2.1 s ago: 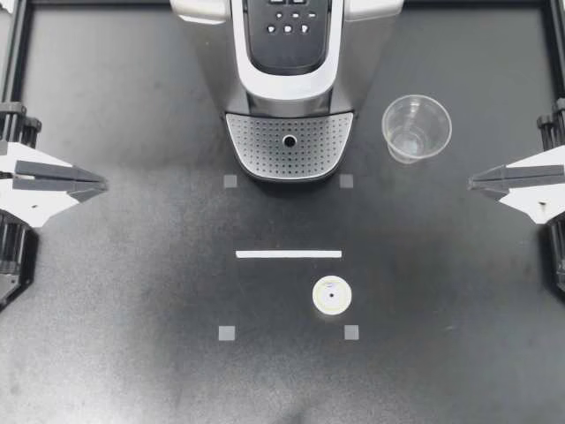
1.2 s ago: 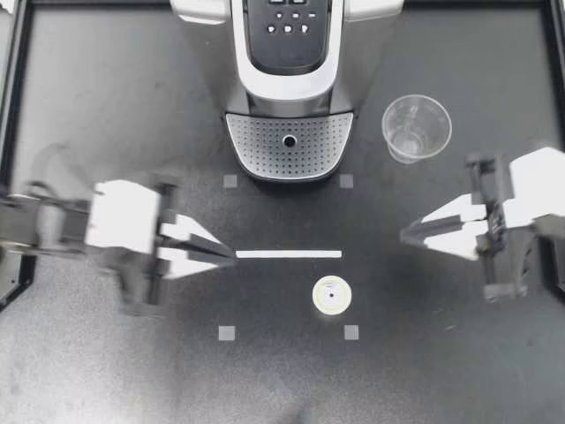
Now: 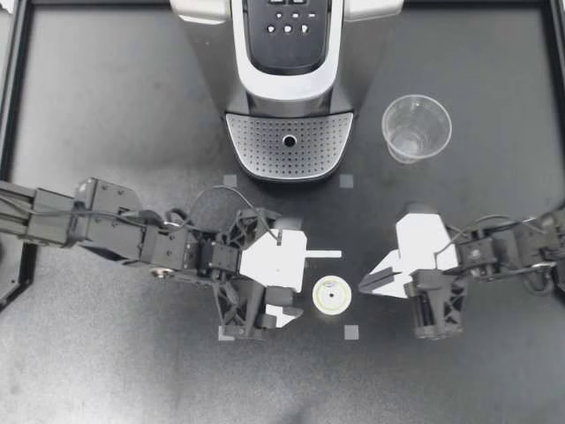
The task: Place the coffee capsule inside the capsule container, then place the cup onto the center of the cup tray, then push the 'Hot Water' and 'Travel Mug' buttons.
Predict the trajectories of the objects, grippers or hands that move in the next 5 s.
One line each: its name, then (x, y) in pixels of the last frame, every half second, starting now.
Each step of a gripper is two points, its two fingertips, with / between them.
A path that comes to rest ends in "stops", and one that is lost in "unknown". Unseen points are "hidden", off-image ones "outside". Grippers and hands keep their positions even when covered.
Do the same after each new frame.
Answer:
white coffee capsule: (332, 295) (332, 295) (332, 295) (331, 294) (329, 294) (328, 295) (311, 290) (297, 284) (293, 282) (290, 281) (290, 279)
coffee machine lid: (287, 42) (287, 42) (287, 42) (287, 42) (287, 42) (287, 42) (287, 42) (287, 41) (287, 39) (287, 35) (287, 25)
robot's left gripper: (304, 259)/(298, 317) (319, 262)/(313, 320) (329, 264)/(323, 321) (331, 265)/(325, 322) (333, 265)/(328, 322) (334, 277)/(330, 316) (315, 272)/(311, 313) (296, 262)/(291, 305) stops
robot's right gripper: (367, 287)/(367, 283) (361, 288)/(360, 285) (360, 290)/(360, 286) (355, 291)/(354, 287) (352, 291)/(352, 287) (354, 291)/(353, 287) (355, 245)/(355, 241) (338, 132)/(338, 128) (326, 94)/(327, 91) (327, 67)/(328, 64) outside

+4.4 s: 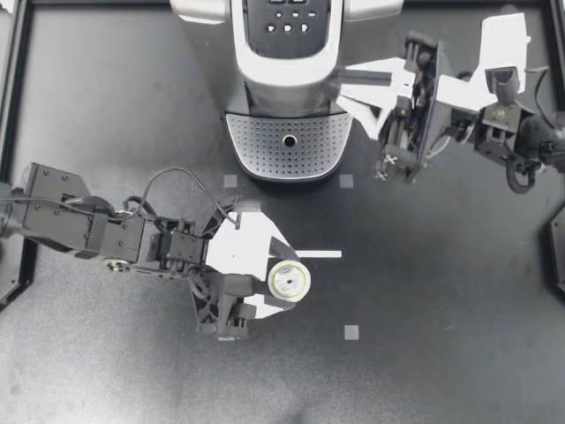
white coffee capsule: (290, 281) (290, 280) (290, 278) (286, 251) (276, 156) (275, 92) (279, 90) (283, 88) stops
coffee machine lid: (287, 37) (287, 27) (287, 18) (287, 9) stops
robot's left gripper: (294, 261)/(289, 304) (294, 259)/(289, 303) (295, 258)/(289, 302) (295, 241)/(284, 289) (282, 126)/(272, 177) (277, 63)/(275, 118) (286, 64)/(283, 118) (284, 63)/(281, 116) (286, 59)/(282, 118) (287, 55)/(283, 127) (283, 62)/(279, 136)
robot's right gripper: (326, 77)/(328, 74) (334, 8)/(336, 4) outside outside outside outside outside outside outside outside outside

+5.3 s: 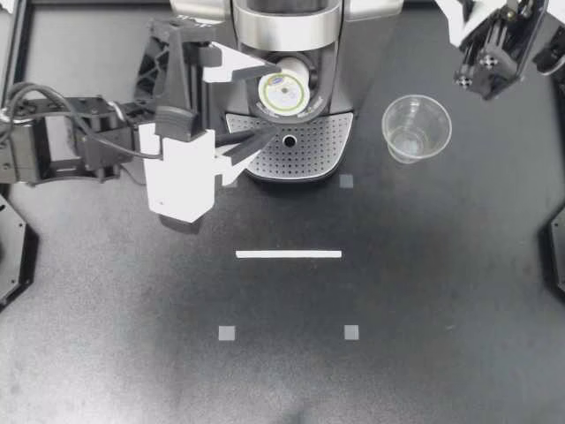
white coffee capsule: (285, 87) (285, 87) (285, 87) (286, 84) (288, 74) (288, 73) (288, 73) (288, 73) (288, 73) hidden hidden
coffee machine lid: (287, 9) (287, 9) (287, 9) (287, 10) (287, 13) (287, 13) (287, 13) (287, 13) (287, 17) (287, 26) (287, 35)
robot's left gripper: (272, 59)/(269, 136) (274, 48)/(273, 121) (285, 95)/(284, 123) (283, 81)/(283, 97) (283, 70)/(283, 86) (245, 123)/(247, 140) (200, 167)/(201, 182) (196, 179)/(197, 194) (196, 179)/(197, 194) (196, 179)/(197, 194) (200, 183)/(201, 198)
robot's right gripper: outside outside outside outside outside (431, 46)/(433, 44) (437, 55)/(439, 55) outside outside outside (335, 16)/(336, 13)

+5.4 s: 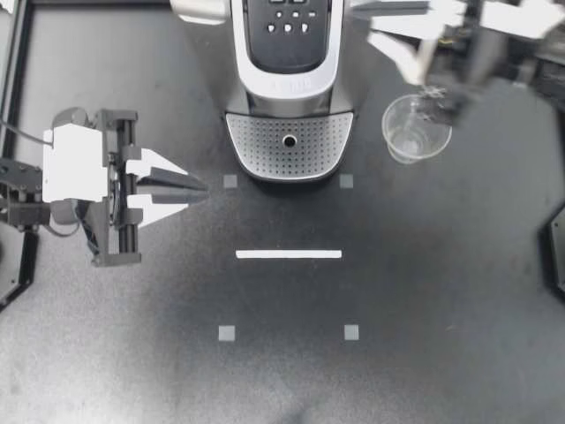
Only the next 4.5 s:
clear plastic cup: (416, 129) (416, 129) (416, 129) (413, 132) (410, 135) (407, 139) (352, 138) (306, 134) (300, 128) (297, 129)
robot's left gripper: (201, 183)/(202, 198) (202, 184)/(202, 199) (208, 192)/(208, 207) (210, 195)/(210, 209) stops
robot's right gripper: (363, 16)/(365, 12) (456, 101)/(457, 100) (458, 124)/(467, 123) (449, 129)/(473, 128) (444, 133)/(465, 132) (445, 128)/(446, 128) (379, 131)/(380, 131) (340, 119)/(342, 119) (335, 109)/(336, 109) (324, 110)/(341, 109)

